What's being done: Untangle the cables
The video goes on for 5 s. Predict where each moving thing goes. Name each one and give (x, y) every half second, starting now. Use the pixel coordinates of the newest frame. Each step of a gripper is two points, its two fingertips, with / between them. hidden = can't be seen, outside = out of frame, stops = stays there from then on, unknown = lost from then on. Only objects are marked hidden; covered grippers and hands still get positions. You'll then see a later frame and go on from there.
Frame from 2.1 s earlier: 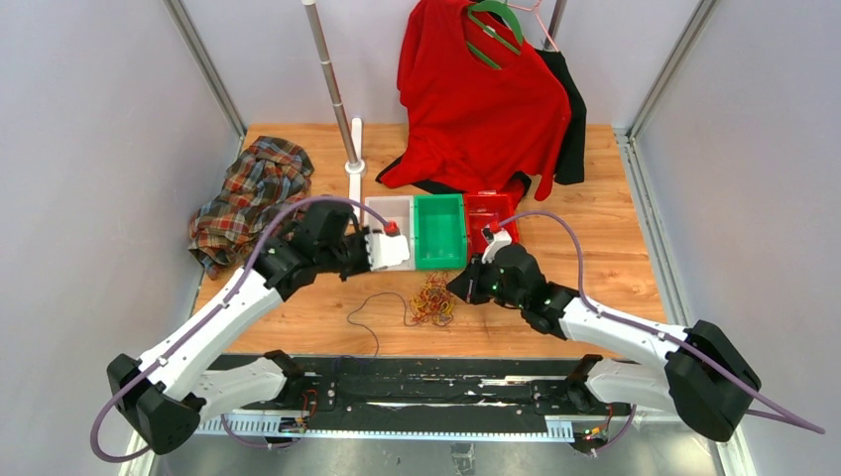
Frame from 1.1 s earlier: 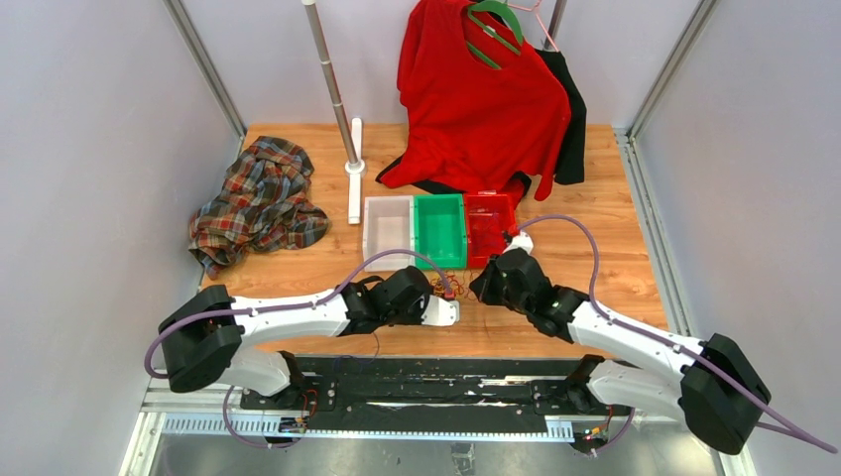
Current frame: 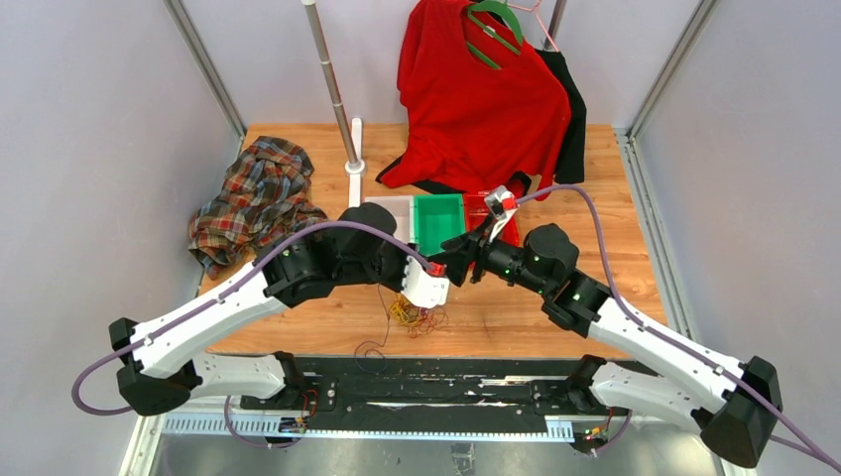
tangled cable bundle: (418, 313) (439, 304) (429, 287) (416, 290) (406, 293) (412, 292) stops
purple cable: (382, 323) (394, 325) (388, 313) (395, 274) (408, 236) (451, 208) (496, 177) (542, 147) (532, 179) (509, 204) (503, 218)
red cable: (420, 314) (440, 306) (430, 290) (416, 291) (404, 293) (411, 291) stops
yellow cable: (411, 312) (437, 297) (426, 283) (416, 288) (408, 293) (412, 293) stops
robot's left gripper: (417, 254)/(417, 254) (413, 246)/(413, 246) (412, 246)/(412, 246) (410, 242)/(410, 242) (388, 199)/(388, 199) (406, 173)/(406, 173) (470, 142)/(470, 142) (518, 107)/(518, 107) (537, 125)/(537, 125) (515, 139)/(515, 139) (504, 181)/(504, 181)
robot's right gripper: (426, 259)/(439, 246) (412, 267)/(419, 259) (405, 264)/(414, 256) (400, 267)/(407, 262) (414, 288)/(431, 278) (414, 265)/(435, 252) (484, 221)/(508, 219) (514, 219)/(536, 222) (536, 227)/(556, 232) (541, 233)/(559, 239) (542, 236)/(560, 243)

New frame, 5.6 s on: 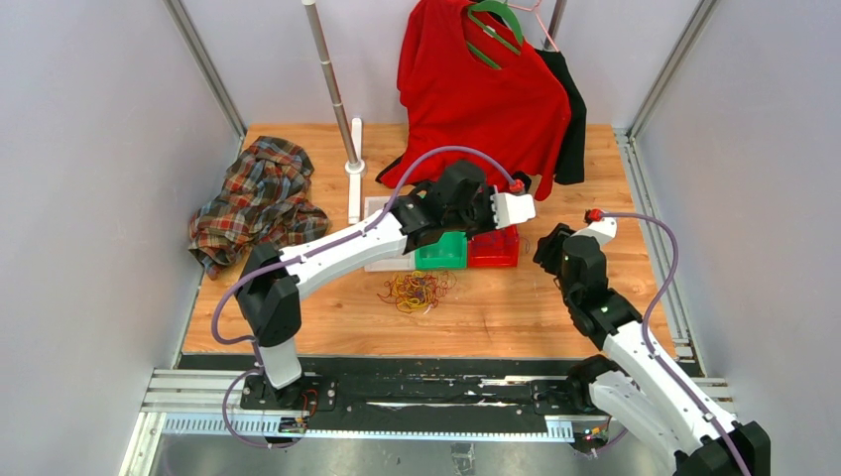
robot's left gripper: (498, 217)/(498, 217) (483, 218)/(483, 218) (490, 209)/(491, 220) (446, 189)/(453, 225) (351, 232)/(369, 264) (340, 226)/(361, 257) (342, 227)/(363, 257) (354, 248)/(373, 275) (386, 267)/(397, 285) (391, 276)/(391, 276) (381, 252)/(381, 252)
robot's right gripper: (543, 239)/(560, 245) (546, 238)/(562, 245) (552, 239)/(573, 250) (536, 225)/(558, 235) (491, 201)/(495, 202) (485, 228)/(486, 228) (489, 210)/(498, 210) (484, 214)/(501, 214) (485, 232)/(498, 232) (479, 228)/(489, 228) (409, 254)/(429, 240)

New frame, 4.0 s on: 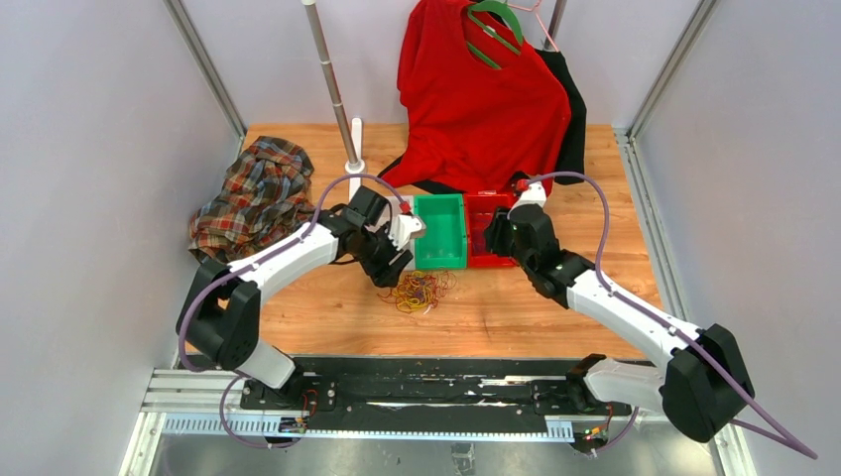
tangled cable bundle: (417, 291) (410, 293) (404, 296) (398, 298) (389, 282) (403, 294) (405, 301) (400, 302) (397, 302) stops
red cable: (417, 289) (410, 290) (403, 291) (396, 292) (387, 277) (392, 267) (387, 249) (372, 223) (315, 161) (259, 100) (296, 122)
yellow cable: (415, 293) (409, 295) (403, 296) (397, 297) (386, 279) (404, 290) (407, 297) (400, 298) (396, 297) stops
robot's left gripper: (387, 267)/(397, 284) (391, 276)/(391, 276) (380, 252)/(380, 252) (379, 257)/(379, 257) (383, 256)/(383, 256) (387, 243)/(387, 243) (370, 179)/(370, 179) (330, 96)/(330, 96) (256, 8)/(256, 8) outside outside
robot's right gripper: (485, 231)/(498, 231) (477, 228)/(488, 228) (407, 256)/(427, 242) (378, 268)/(396, 251) (382, 256)/(398, 245) (377, 255)/(392, 246) (401, 279)/(415, 273) (408, 283)/(423, 277) (412, 284)/(428, 278) (415, 288)/(433, 282) (417, 279)/(432, 274)

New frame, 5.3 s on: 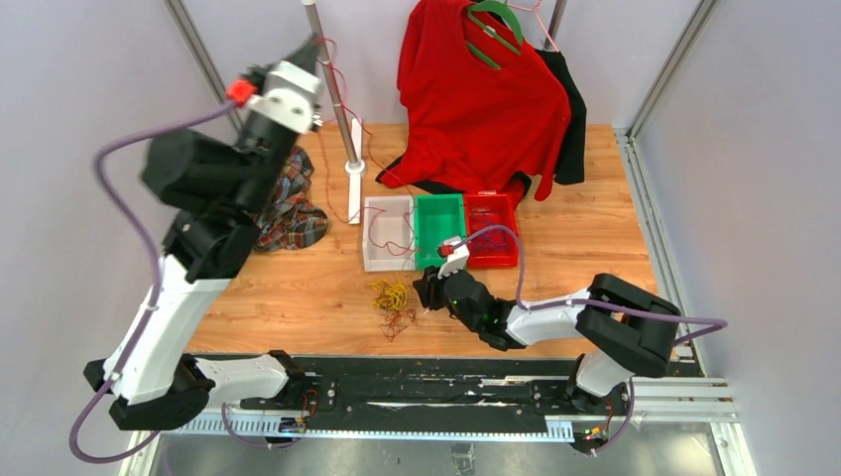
red cable: (368, 178) (381, 155) (390, 205) (397, 213) (388, 212) (386, 229) (386, 230) (392, 237) (394, 241) (387, 238) (386, 237)
robot's left gripper: (321, 35)/(321, 35) (377, 90)/(377, 90) (389, 126)/(389, 126) (387, 145)/(387, 145) (359, 148)/(359, 148) (363, 159)/(363, 159) (375, 155)/(375, 155) (393, 184)/(393, 184) (396, 201)/(396, 201) (380, 170)/(398, 200) (330, 221)/(351, 242)
robot's right gripper: (414, 282)/(423, 278) (425, 295)/(427, 294) (430, 290)/(431, 290) (434, 289)/(434, 289) (437, 275)/(439, 275) (428, 221)/(431, 220) (433, 235)/(436, 235) (456, 240)/(458, 240) (464, 242)/(466, 242) (456, 240)/(462, 240) (418, 242)/(425, 241)

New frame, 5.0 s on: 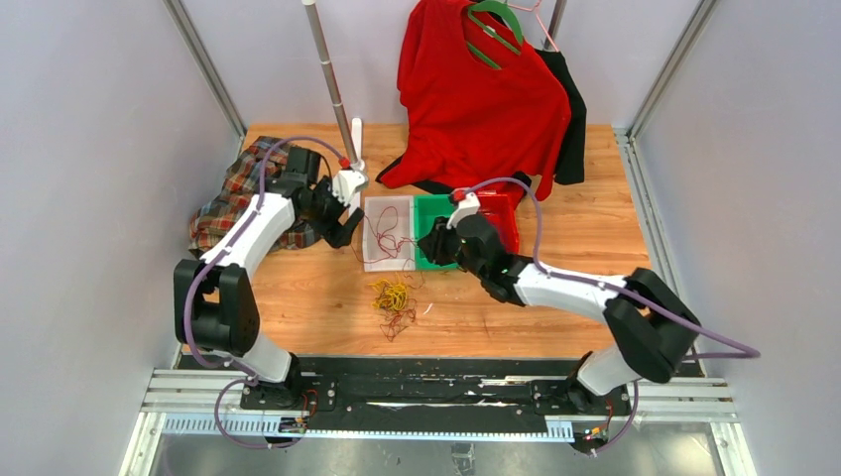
robot's left gripper: (330, 220)/(351, 242) (348, 229)/(353, 233) (353, 228)/(353, 228) (337, 224)/(350, 233) (349, 226)/(355, 228) (357, 215)/(357, 215) (386, 213)/(386, 213) (392, 214)/(392, 214) (366, 188)/(393, 208) (359, 232)/(378, 260) (358, 250)/(372, 278)
robot's right gripper: (419, 242)/(426, 240) (397, 242)/(400, 241) (385, 237)/(386, 237) (385, 244)/(385, 244) (380, 235)/(390, 230) (388, 237)/(401, 230) (415, 243)/(428, 238) (434, 252)/(446, 249) (434, 252)/(450, 247) (404, 290)/(419, 283) (400, 291)/(400, 291)

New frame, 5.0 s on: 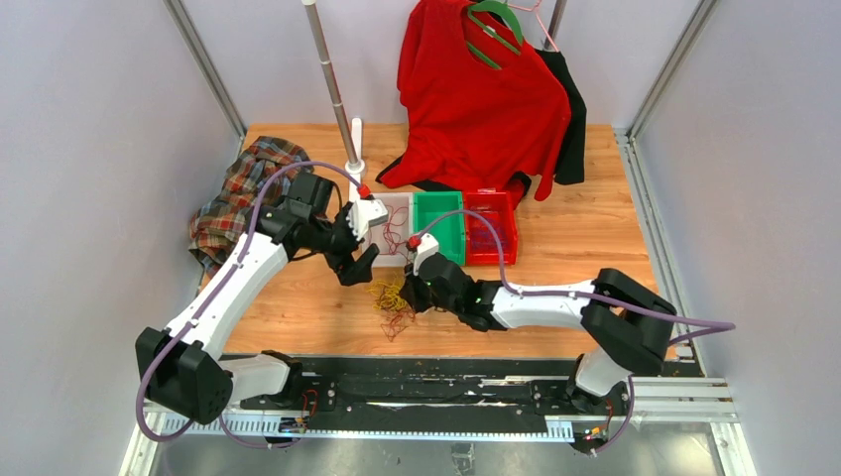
tangled cable bundle: (393, 302) (391, 304) (384, 311) (377, 306) (375, 298) (383, 293) (388, 289) (385, 297) (387, 292) stops
yellow cable: (390, 296) (388, 296) (380, 303) (372, 295) (369, 287) (376, 282) (382, 252) (385, 207) (400, 223) (435, 220) (434, 227)
robot's left gripper: (358, 250)/(372, 278) (363, 246)/(371, 277) (364, 266)/(364, 285) (362, 267)/(362, 267) (359, 255)/(359, 255) (366, 256)/(366, 256) (374, 237)/(374, 237) (365, 202)/(365, 202) (400, 205)/(400, 205) (437, 195)/(437, 195) (433, 195)/(443, 210)
robot's right gripper: (400, 292)/(401, 292) (385, 282)/(385, 282) (366, 281)/(367, 281) (368, 276)/(376, 266) (364, 270)/(383, 252) (362, 255)/(381, 242) (358, 260)/(372, 250) (381, 298)/(394, 290) (408, 272)/(424, 264) (490, 252)/(507, 252) (500, 253)/(515, 254)

